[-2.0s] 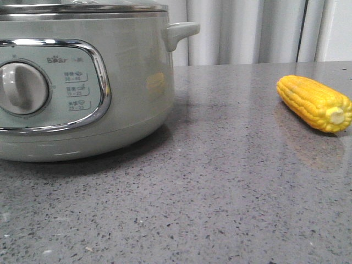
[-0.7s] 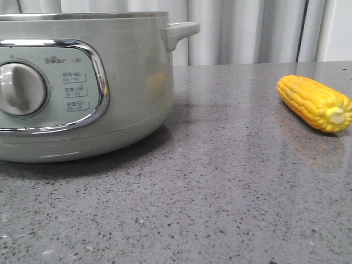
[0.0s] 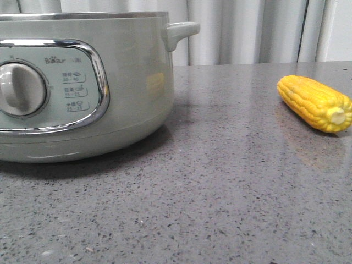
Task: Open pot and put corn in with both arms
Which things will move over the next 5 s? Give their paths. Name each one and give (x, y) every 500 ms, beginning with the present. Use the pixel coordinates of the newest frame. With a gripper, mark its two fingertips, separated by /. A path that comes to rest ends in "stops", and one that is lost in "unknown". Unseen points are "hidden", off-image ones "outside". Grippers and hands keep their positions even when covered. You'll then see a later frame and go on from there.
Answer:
yellow corn cob: (315, 103) (315, 103) (315, 103) (315, 103) (315, 103) (315, 103) (304, 34) hidden hidden hidden hidden
right gripper: outside outside outside outside (320, 16)/(351, 11) (289, 90)/(340, 83) (285, 34)/(328, 29) outside outside outside outside

